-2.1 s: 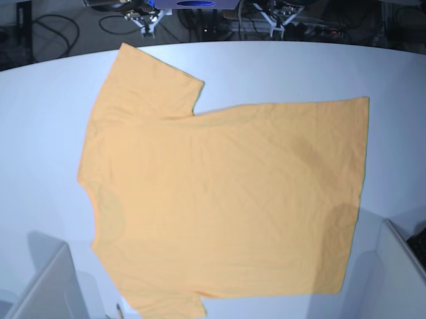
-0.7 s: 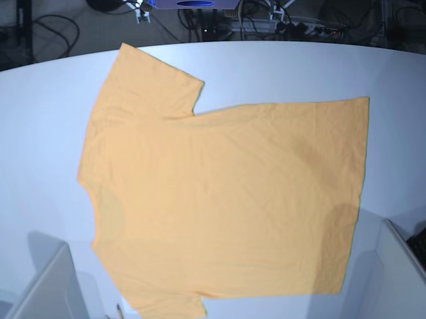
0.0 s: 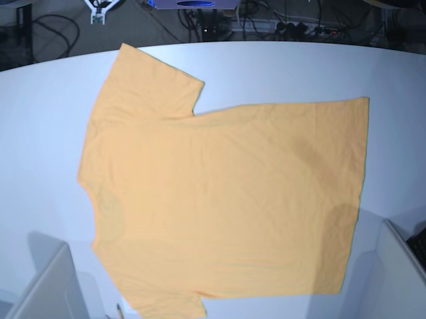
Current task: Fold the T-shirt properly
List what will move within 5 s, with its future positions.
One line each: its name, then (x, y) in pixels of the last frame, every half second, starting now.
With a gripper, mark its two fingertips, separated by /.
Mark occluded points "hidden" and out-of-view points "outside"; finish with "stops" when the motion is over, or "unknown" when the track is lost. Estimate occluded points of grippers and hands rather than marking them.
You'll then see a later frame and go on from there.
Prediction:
robot's left gripper: outside (328, 25)/(327, 25) (341, 15)/(341, 15) outside outside (343, 9)/(343, 9) (366, 39)/(366, 39) outside outside/(424, 77) outside/(405, 87) (422, 84)/(394, 88)
robot's right gripper: (107, 3)/(107, 3) (66, 48)/(66, 48) (67, 87)/(66, 87) (72, 92)/(72, 92) (71, 91)/(71, 91) (73, 94)/(73, 94) (75, 102)/(74, 102) (90, 101)/(90, 101) (105, 114)/(82, 106) (102, 114)/(87, 102) (118, 107)/(104, 96)

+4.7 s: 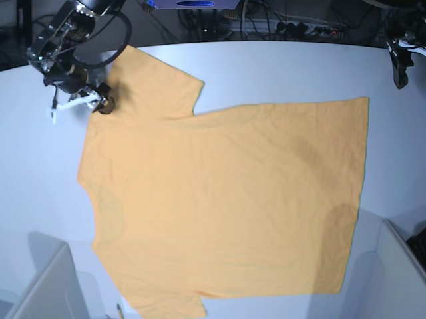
orange T-shirt: (214, 191) (214, 191) (215, 191) (215, 192) (216, 192) (217, 188) (218, 178) (216, 172) (216, 177) (218, 186) (219, 191)
robot's left gripper: outside/(399, 86) (421, 83)/(394, 89) (393, 85)/(370, 93) (372, 105)/(353, 116) (360, 116)/(345, 128) (339, 113)/(339, 113) (344, 92)/(344, 92) (351, 98)/(350, 98) (350, 119)/(350, 119) (352, 139)/(352, 139) (350, 147)/(350, 147)
robot's right gripper: (107, 110)/(93, 98) (121, 110)/(109, 99) (120, 101)/(119, 100) (120, 100)/(120, 100) (120, 100)/(120, 100) (120, 100)/(119, 100) (109, 82)/(108, 81) (99, 89)/(98, 88) (100, 120)/(100, 120) (104, 143)/(104, 143) (114, 165)/(114, 165)

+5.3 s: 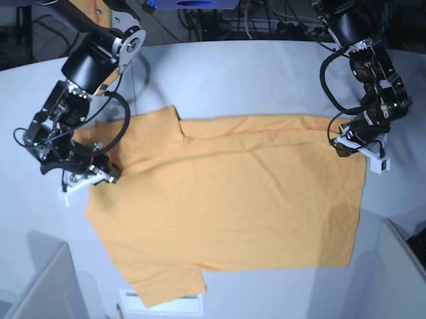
orange T-shirt: (218, 193) (218, 195) (218, 195) (217, 197) (216, 197) (216, 197) (216, 197) (216, 197) (217, 194) (223, 183) (229, 171)
robot's left gripper: (339, 154)/(338, 154) (337, 164)/(337, 164) (328, 162)/(328, 162) (344, 163)/(323, 168) (372, 152)/(344, 166) (366, 122)/(344, 140) (361, 126)/(343, 146) (350, 135)/(340, 148) (345, 136)/(345, 137) (364, 145)/(363, 146) (365, 107)/(365, 107)
robot's right gripper: (113, 181)/(113, 180) (119, 189)/(118, 189) (126, 188)/(126, 188) (110, 198)/(101, 192) (60, 177)/(53, 168) (65, 145)/(58, 128) (84, 148)/(78, 132) (85, 151)/(80, 135) (82, 141)/(82, 140) (68, 166)/(68, 166) (83, 125)/(83, 124)

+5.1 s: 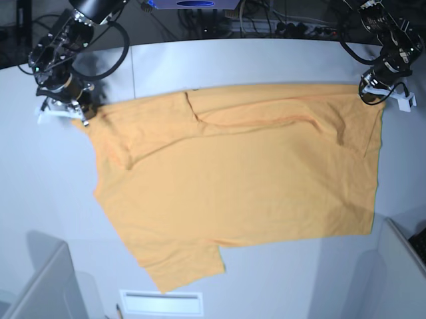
orange T-shirt: (230, 169) (233, 153) (232, 143) (232, 136) stops
robot's left gripper: (365, 100)/(365, 101) (374, 91)/(373, 92) (372, 77)/(371, 77) (372, 75)/(371, 75) (389, 66)/(370, 78) (423, 99)/(400, 113) (418, 130)/(392, 139) (420, 117)/(394, 126) (420, 119)/(394, 127) (417, 142)/(391, 150) (386, 196)/(361, 202)
robot's right gripper: (84, 119)/(84, 118) (85, 96)/(85, 96) (86, 80)/(85, 80) (86, 72)/(86, 71) (78, 80)/(74, 71) (49, 138)/(44, 129) (87, 196)/(78, 184) (110, 229)/(98, 218) (129, 226)/(115, 219) (124, 218)/(124, 218) (124, 218)/(124, 218)

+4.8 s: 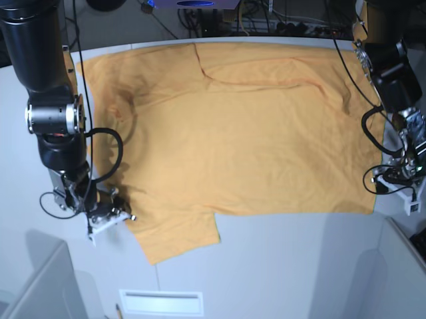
orange T-shirt: (232, 134) (232, 134) (232, 134) (232, 134) (231, 134) (230, 133) (232, 124) (234, 114) (236, 104) (235, 98) (233, 94)
robot's left gripper: (404, 180)/(378, 187) (390, 200)/(366, 210) (384, 198)/(359, 206) (370, 204)/(359, 208) (361, 202)/(360, 202) (365, 198)/(364, 198) (379, 191)/(378, 192) (385, 171)/(384, 171) (392, 156)/(391, 156) (393, 125)/(392, 125) (387, 99)/(386, 98)
robot's right gripper: (124, 218)/(124, 217) (125, 218)/(124, 218) (124, 218)/(124, 218) (124, 218)/(124, 218) (124, 219)/(123, 219) (112, 221)/(112, 220) (100, 205)/(100, 205) (87, 171)/(87, 171) (82, 152)/(82, 151) (87, 125)/(87, 125) (96, 95)/(96, 95)

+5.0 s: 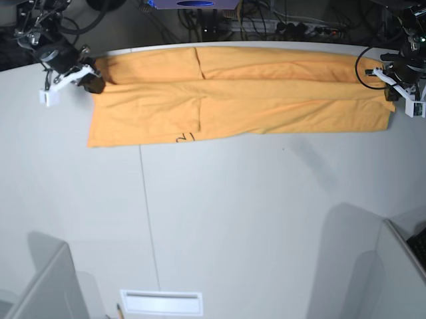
orange T-shirt: (233, 94) (231, 93) (230, 92) (227, 117) (222, 137) (221, 139) (221, 139) (221, 139) (227, 138) (234, 138) (220, 138)
robot's left gripper: (387, 99)/(386, 98) (423, 89)/(397, 92) (389, 103)/(389, 103) (359, 125)/(359, 125) (377, 145)/(377, 145) (396, 146)/(383, 151) (385, 136)/(361, 150) (369, 140)/(357, 147) (368, 143)/(367, 143) (377, 158)/(375, 159) (305, 157)/(303, 157)
robot's right gripper: (96, 95)/(96, 95) (94, 85)/(87, 82) (121, 96)/(121, 96) (117, 116)/(117, 116) (103, 155)/(103, 155) (113, 127)/(113, 127) (117, 124)/(117, 124) (116, 120)/(116, 120) (117, 117)/(116, 117) (119, 118)/(119, 118) (119, 123)/(118, 123)

